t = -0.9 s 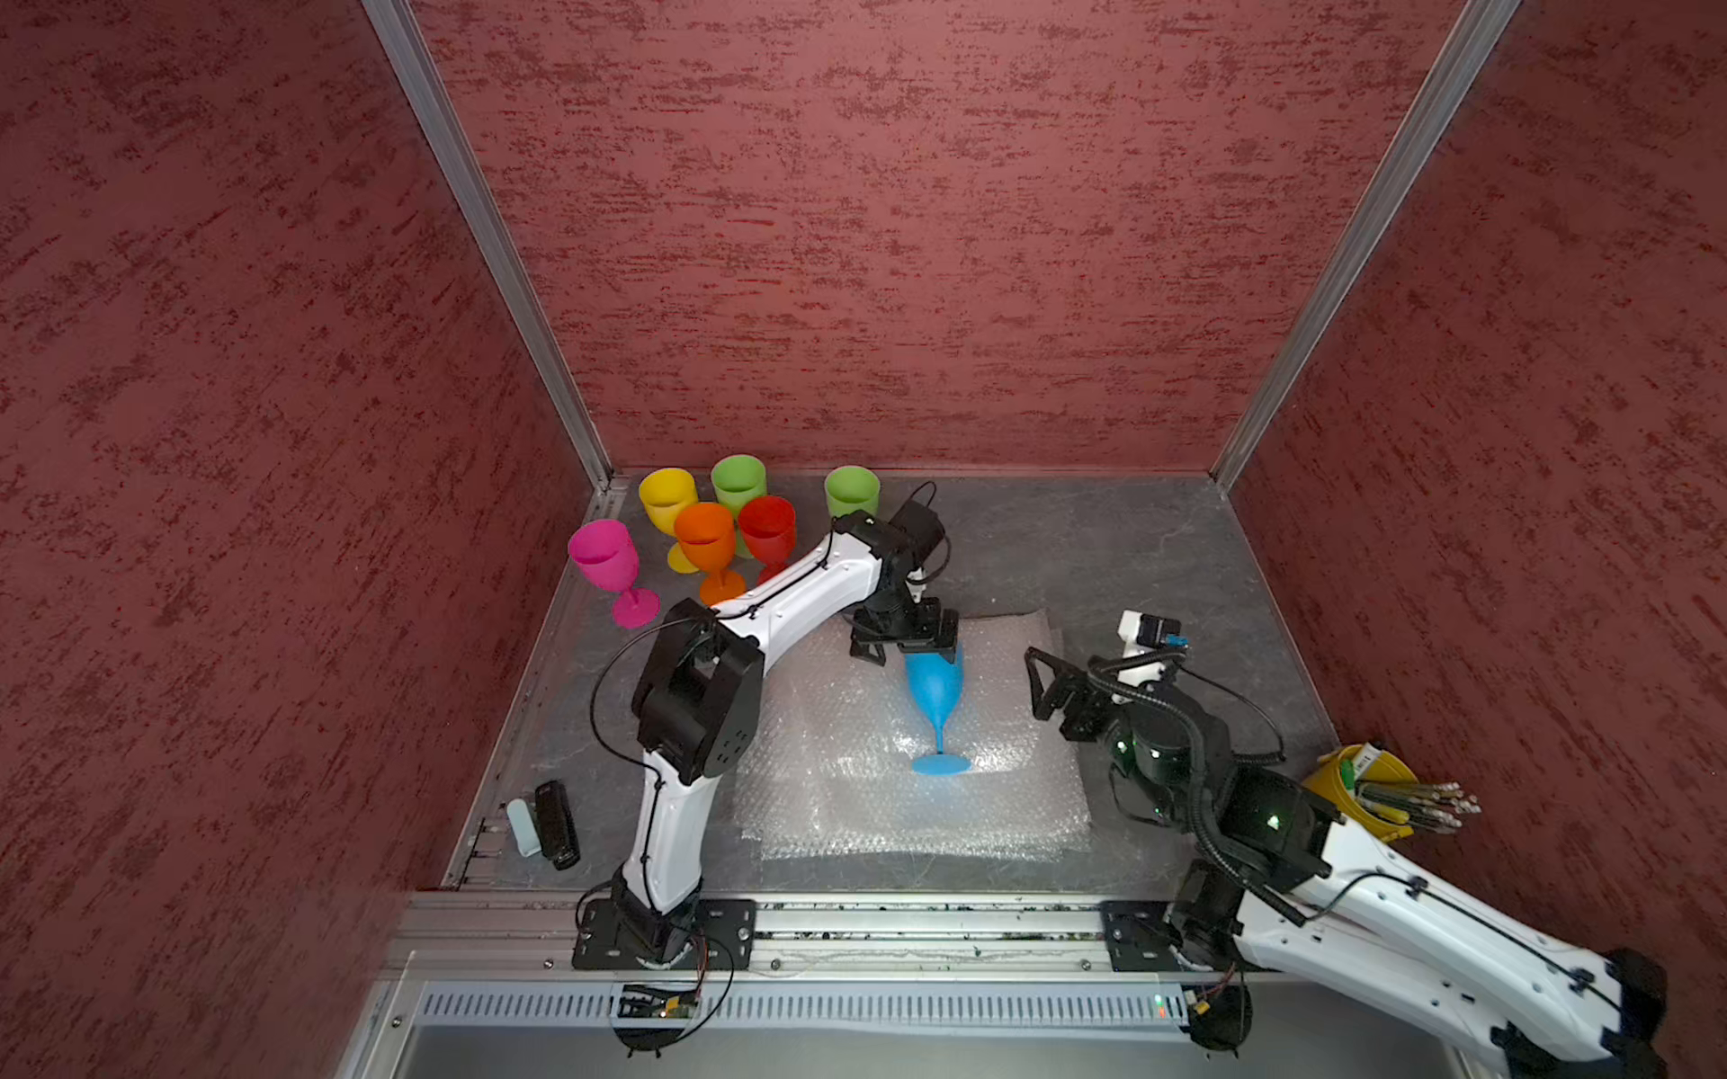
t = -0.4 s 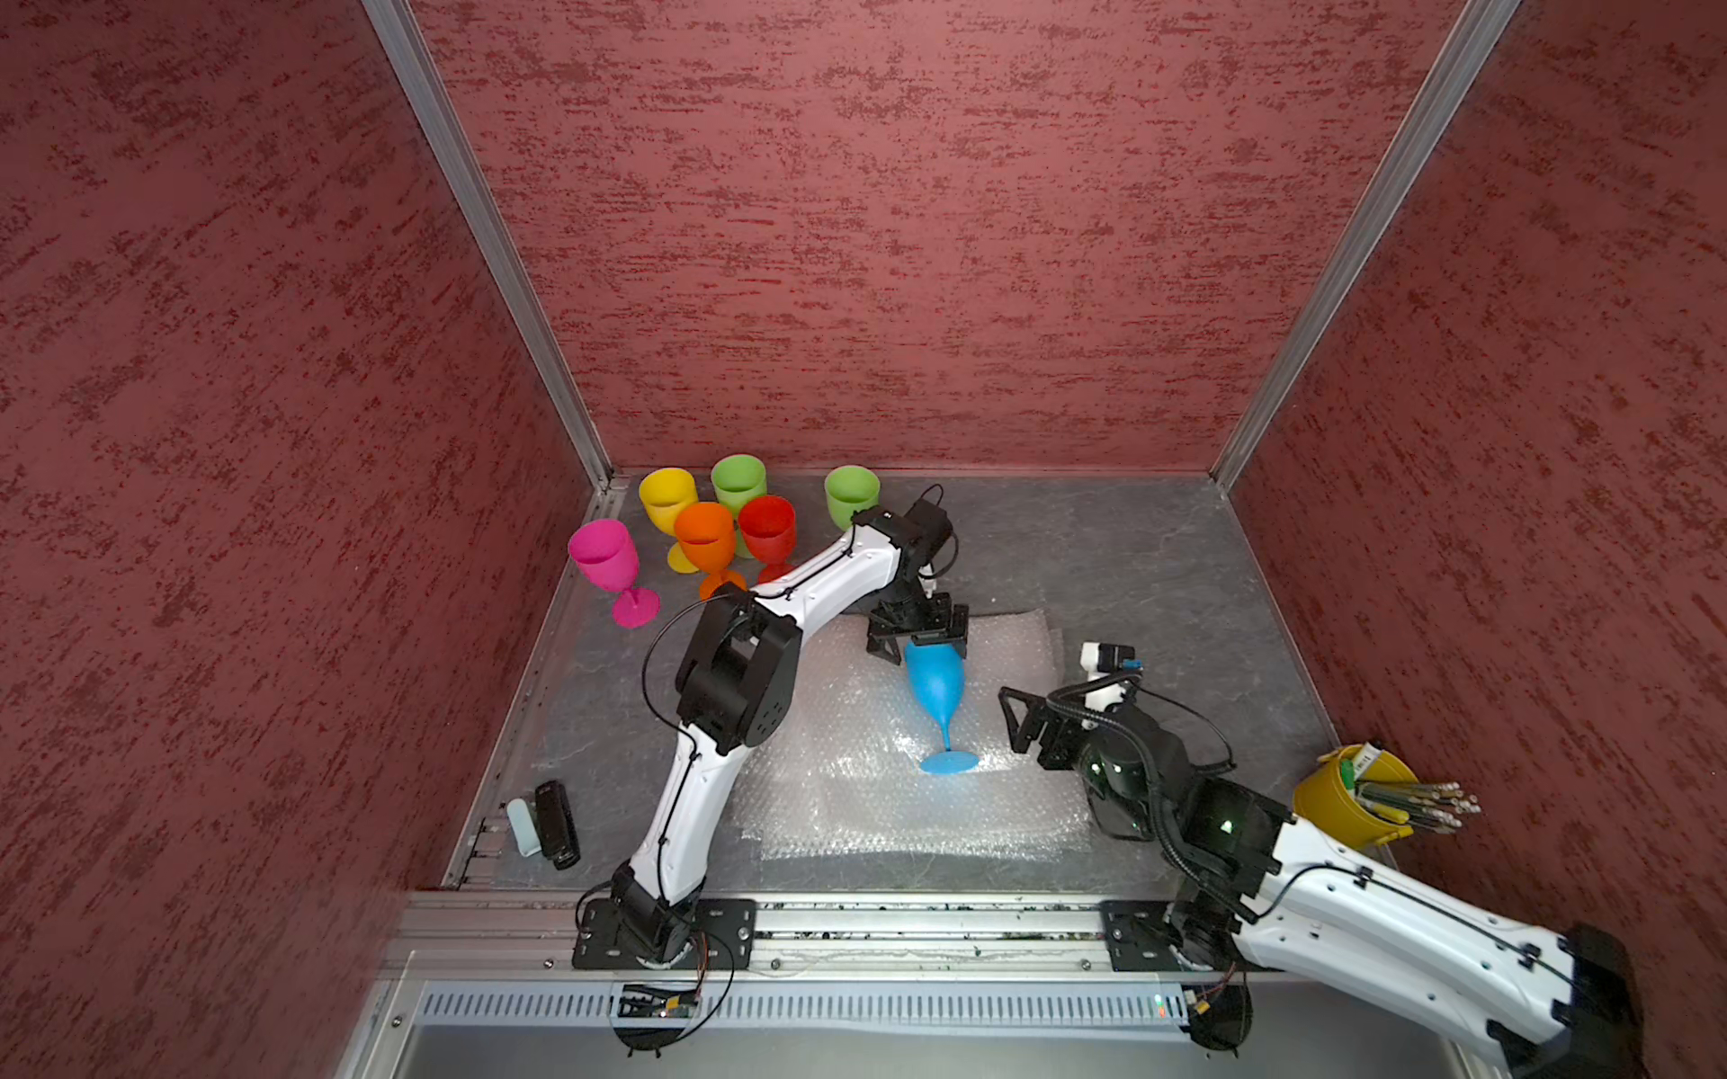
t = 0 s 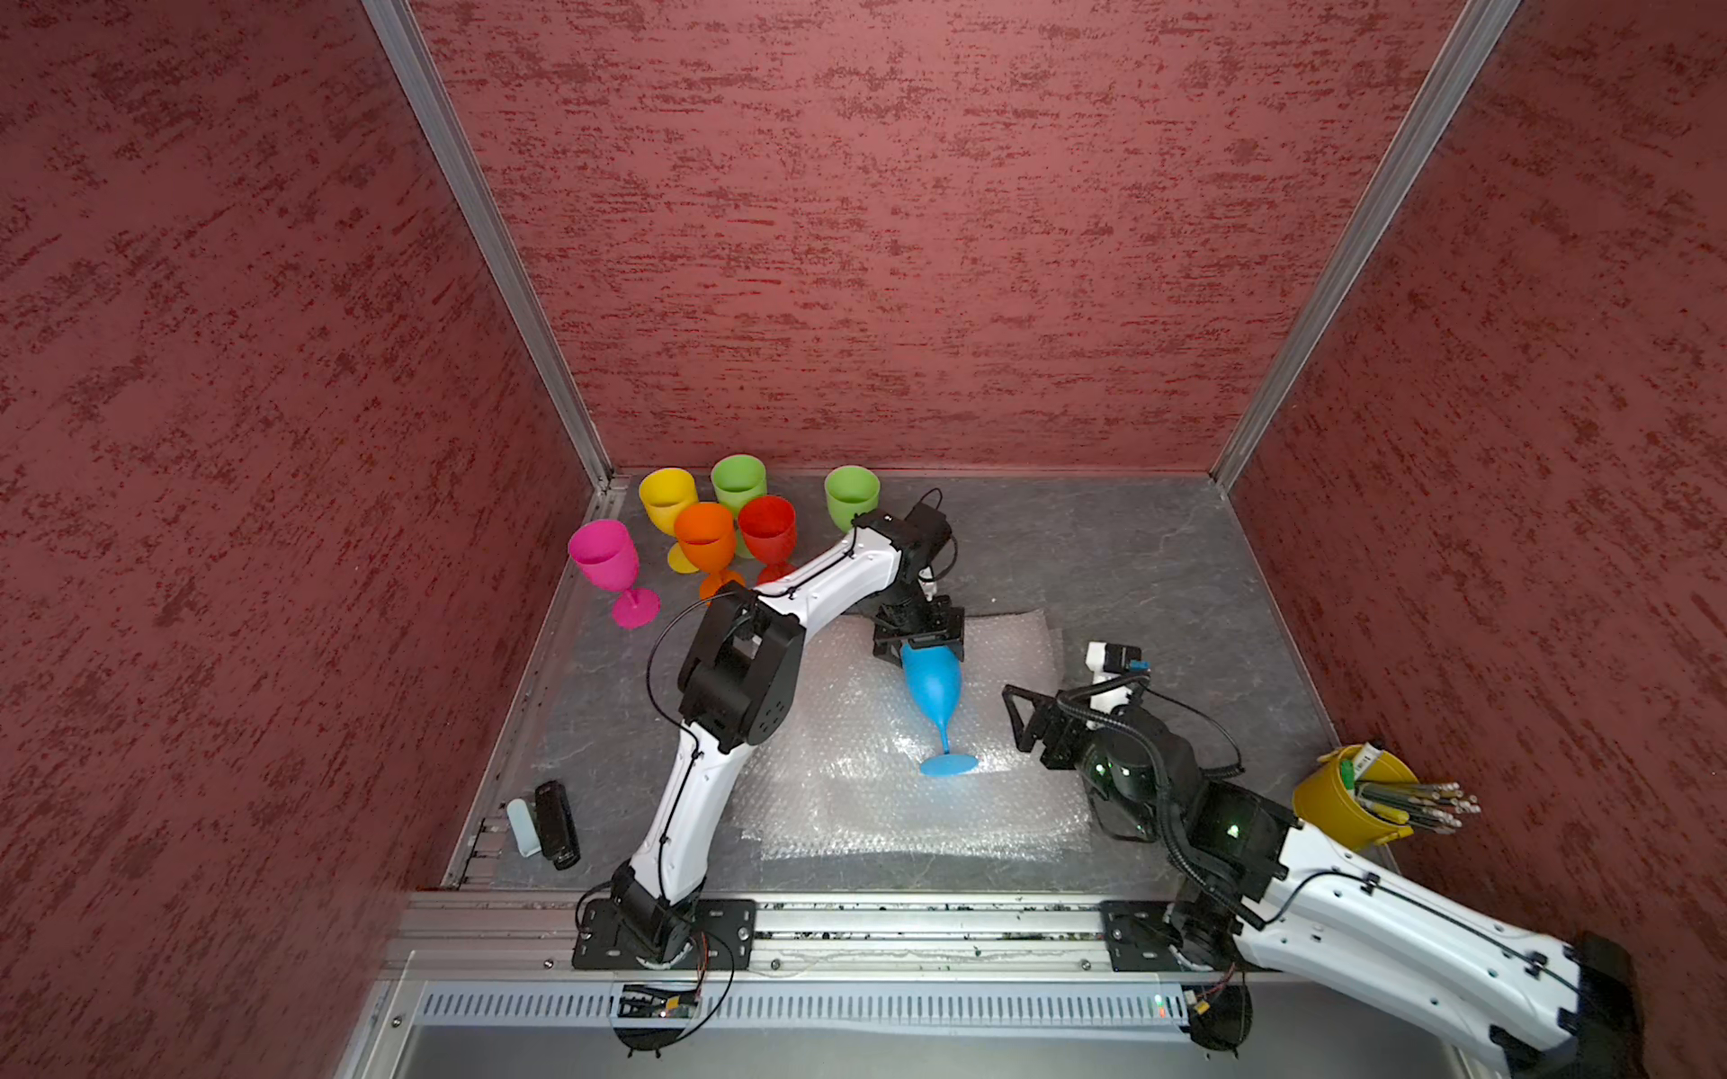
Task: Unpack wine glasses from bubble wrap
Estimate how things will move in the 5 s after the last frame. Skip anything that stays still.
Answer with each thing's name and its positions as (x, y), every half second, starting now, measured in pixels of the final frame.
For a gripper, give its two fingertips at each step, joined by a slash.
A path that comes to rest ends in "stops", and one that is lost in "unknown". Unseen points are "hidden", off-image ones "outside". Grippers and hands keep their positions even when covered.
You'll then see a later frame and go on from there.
blue plastic wine glass: (936, 699) (934, 674) (936, 576) (936, 500) (931, 509) stops
robot's left gripper: (908, 664)/(961, 658) (913, 640)/(960, 636) (911, 508)/(955, 512) (912, 459)/(952, 464) (904, 469)/(946, 474) (902, 477)/(955, 482) (896, 472)/(957, 479) (816, 442)/(896, 443) (675, 606)/(749, 608) (649, 637)/(716, 625) (672, 609)/(735, 603)
robot's right gripper: (1005, 692)/(1056, 696) (1014, 687)/(1065, 693) (1031, 673)/(1086, 683) (1020, 670)/(1076, 679) (1015, 669)/(1073, 678) (1021, 665)/(1080, 674) (1024, 652)/(1089, 661) (1061, 602)/(1134, 605) (1051, 603)/(1133, 598) (1126, 614)/(1198, 630) (1142, 579)/(1212, 597)

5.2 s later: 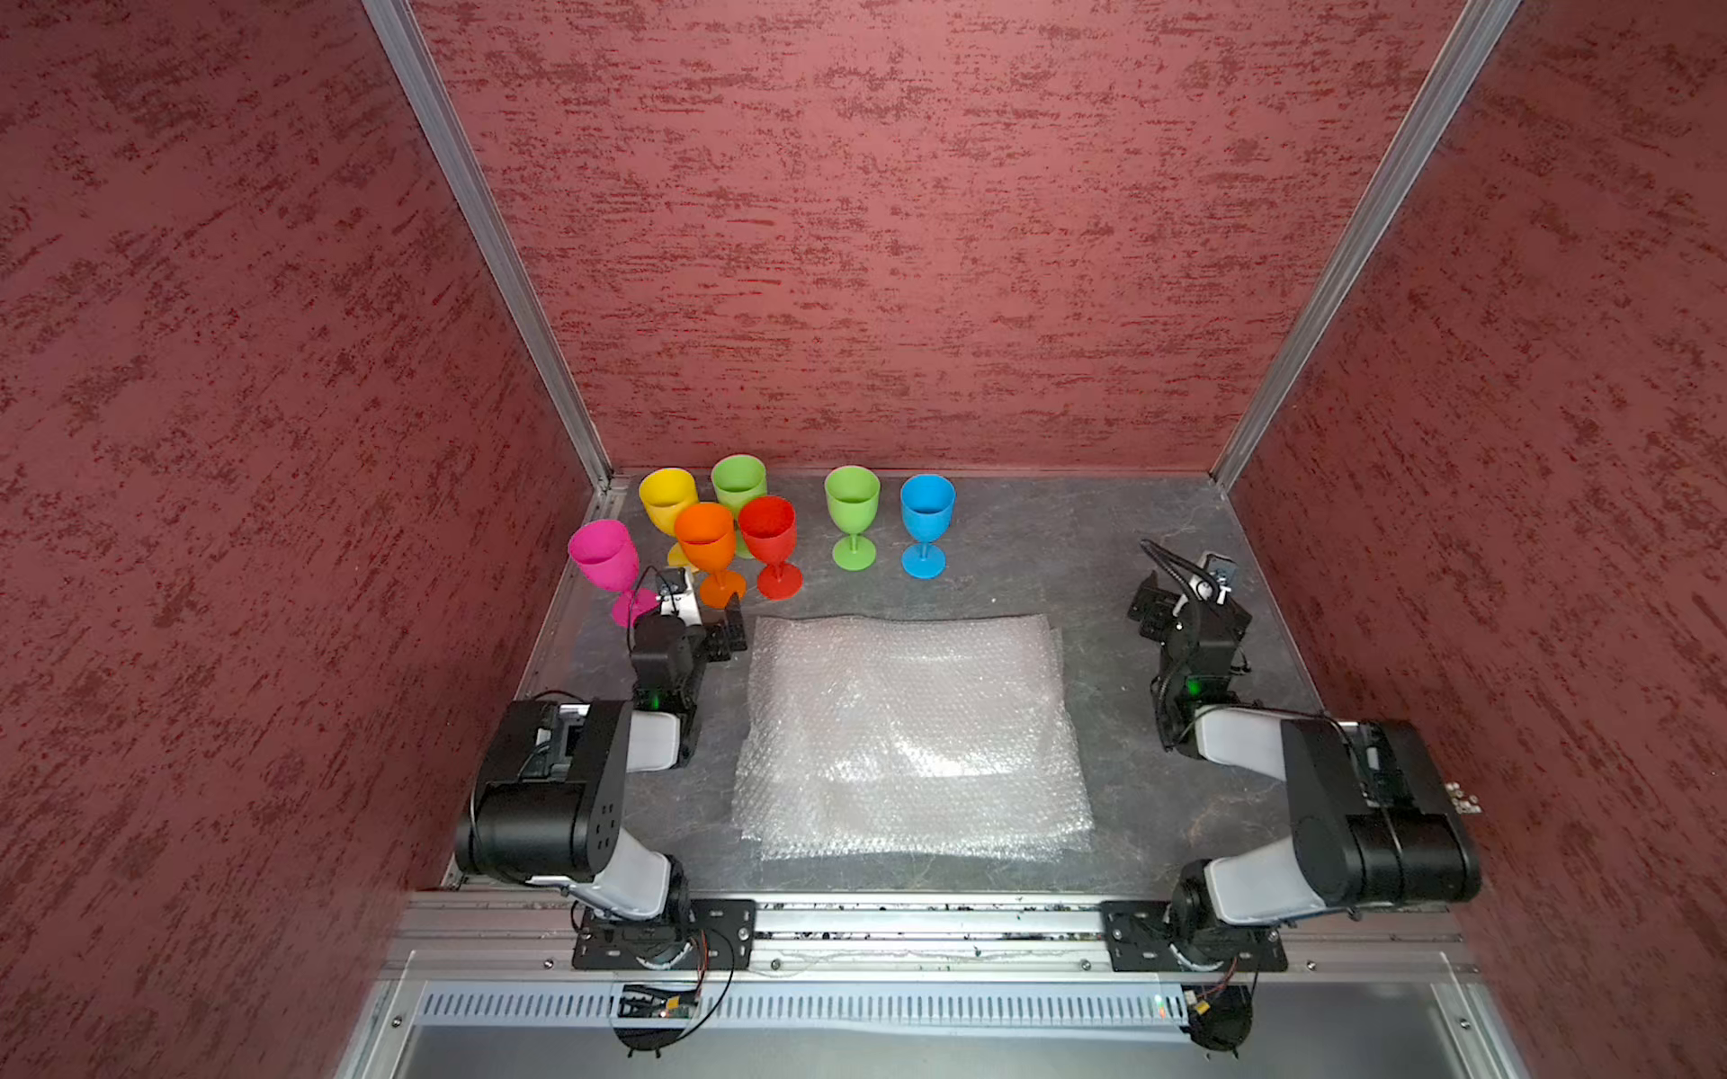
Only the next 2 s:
robot's right gripper: (1154, 574)/(1221, 595) (1151, 582)/(1218, 600) (1127, 603)/(1194, 611) (1136, 592)/(1204, 602) (1136, 592)/(1204, 603)

